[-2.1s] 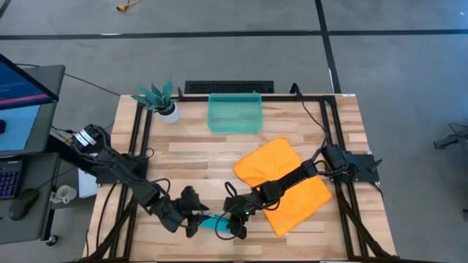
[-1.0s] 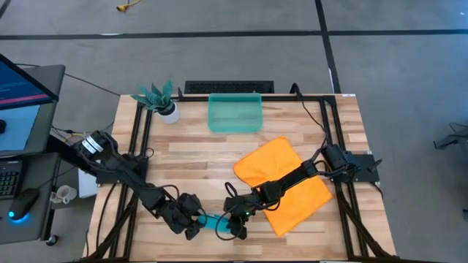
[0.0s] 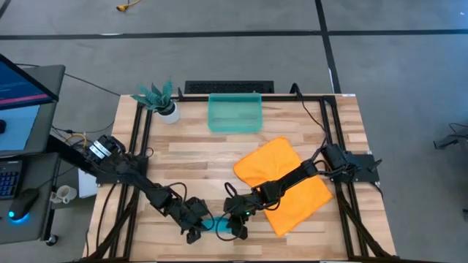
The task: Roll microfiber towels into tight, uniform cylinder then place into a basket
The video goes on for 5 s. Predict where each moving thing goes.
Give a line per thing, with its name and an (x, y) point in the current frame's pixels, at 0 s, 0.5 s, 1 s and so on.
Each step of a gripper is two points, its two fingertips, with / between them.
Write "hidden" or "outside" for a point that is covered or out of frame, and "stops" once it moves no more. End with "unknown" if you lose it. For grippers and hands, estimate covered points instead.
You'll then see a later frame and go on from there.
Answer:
teal microfiber towel: (216, 224) (219, 197) (222, 170) (224, 148) (224, 122) (231, 104) (236, 104) stops
robot's left gripper: (206, 227)/(207, 228) (210, 206)/(210, 207) (215, 173)/(215, 174) (216, 150)/(216, 151) (215, 122)/(215, 123) (221, 105)/(221, 105) (225, 105)/(225, 106) (223, 107)/(223, 108) (221, 105)/(223, 108) stops
robot's right gripper: (227, 223)/(227, 223) (227, 205)/(227, 204) (229, 171)/(229, 170) (233, 149)/(233, 148) (229, 124)/(230, 123) (241, 103)/(241, 102) (247, 102)/(247, 101) (247, 105)/(247, 105) (248, 106)/(249, 104) (249, 104)/(250, 103) (247, 104)/(251, 98)

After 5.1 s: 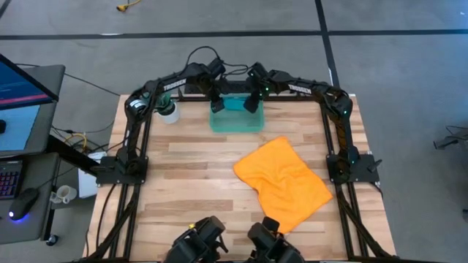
orange microfiber towel: (283, 185) (283, 185) (283, 185) (283, 185) (283, 185) (283, 185) (283, 185) (283, 185) (280, 184) (268, 183) (254, 182)
robot's left gripper: (220, 102)/(221, 106) (217, 101)/(219, 105) (217, 121)/(218, 125) (220, 152)/(220, 158) (225, 170)/(223, 176) (235, 170)/(233, 176) (248, 166)/(247, 172) (245, 167)/(243, 173) (240, 169)/(240, 174) (223, 173)/(223, 179) (224, 172)/(223, 178)
robot's right gripper: (247, 103)/(251, 96) (258, 111)/(262, 105) (261, 128)/(264, 122) (267, 159)/(271, 152) (262, 185)/(267, 179) (264, 199)/(269, 193) (276, 203)/(282, 198) (280, 204)/(287, 199) stops

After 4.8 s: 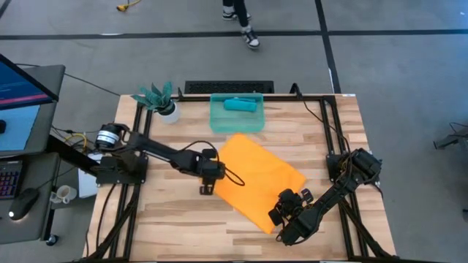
orange microfiber towel: (254, 182) (255, 182) (254, 183) (249, 187) (246, 192) (246, 192) (245, 193) (241, 186) (240, 180) stops
robot's left gripper: (217, 171)/(216, 177) (236, 170)/(235, 176) (232, 169)/(232, 175) (223, 183)/(224, 188) (220, 180)/(220, 186) (220, 181)/(219, 187) (220, 181)/(220, 187) (215, 179)/(214, 185) (211, 177)/(210, 183) (213, 174)/(212, 181) (208, 178)/(208, 185)
robot's right gripper: (280, 201)/(286, 196) (279, 200)/(286, 196) (279, 200)/(285, 196) (279, 200)/(285, 196) (274, 205)/(279, 201) (280, 191)/(281, 190) (280, 188)/(280, 188) (279, 177)/(279, 177) (280, 162)/(280, 162) (273, 172)/(273, 171) (265, 197)/(266, 196)

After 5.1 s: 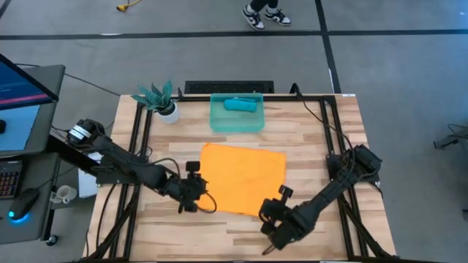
orange microfiber towel: (240, 181) (240, 181) (240, 181) (240, 181) (240, 181) (240, 181) (240, 181) (240, 181) (241, 180) (238, 188) (236, 199)
robot's left gripper: (209, 183)/(208, 190) (215, 197)/(213, 204) (216, 193)/(214, 206) (210, 196)/(208, 209) (201, 199)/(199, 212) (198, 199)/(196, 212) (197, 199)/(195, 211) (196, 198)/(195, 205) (197, 199)/(197, 199) (195, 207)/(195, 207) (190, 207)/(190, 207)
robot's right gripper: (265, 202)/(265, 202) (262, 224)/(262, 223) (264, 226)/(264, 226) (256, 228)/(258, 221) (261, 229)/(262, 218) (270, 228)/(272, 217) (273, 222)/(275, 212) (273, 220)/(275, 212) (272, 217)/(272, 216) (265, 229)/(265, 228) (263, 243)/(263, 243)

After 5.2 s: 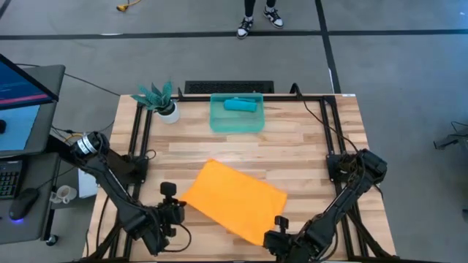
orange microfiber towel: (235, 203) (237, 197) (239, 193) (239, 192) (239, 192) (238, 192) (238, 192) (238, 191) (238, 191) (241, 186) (234, 172)
robot's left gripper: (186, 202)/(186, 202) (192, 182)/(192, 182) (201, 166)/(201, 166) (204, 164)/(204, 164) (204, 163)/(204, 164) (201, 162)/(202, 167) (202, 165)/(204, 170) (205, 170)/(206, 175) (216, 183)/(216, 188) (222, 180)/(222, 185) (221, 154)/(221, 159)
robot's right gripper: (263, 247)/(263, 247) (270, 223)/(270, 223) (275, 211)/(275, 211) (275, 207)/(276, 207) (274, 205)/(274, 205) (272, 203)/(273, 203) (270, 205)/(274, 201) (270, 211)/(277, 202) (261, 204)/(268, 195) stops

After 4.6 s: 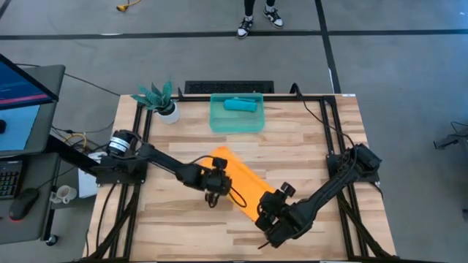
orange microfiber towel: (241, 185) (233, 170) (233, 169) (229, 181) (225, 187) (221, 188) (221, 188) (221, 188) (221, 188) (224, 194) (227, 205)
robot's left gripper: (223, 177)/(222, 181) (222, 157)/(221, 162) (240, 189)/(239, 194) (224, 216)/(222, 221) (207, 220)/(204, 226) (204, 227)/(202, 232) (207, 233)/(203, 242) (208, 227)/(204, 237) (207, 226)/(207, 229) (208, 235)/(208, 235) (205, 244)/(205, 244)
robot's right gripper: (261, 203)/(267, 194) (260, 204)/(267, 195) (262, 203)/(268, 194) (256, 198)/(263, 189) (237, 211)/(240, 200) (229, 234)/(227, 221) (230, 240)/(227, 229) (232, 236)/(231, 225) (232, 228)/(232, 225) (232, 240)/(232, 240) (231, 252)/(231, 252)

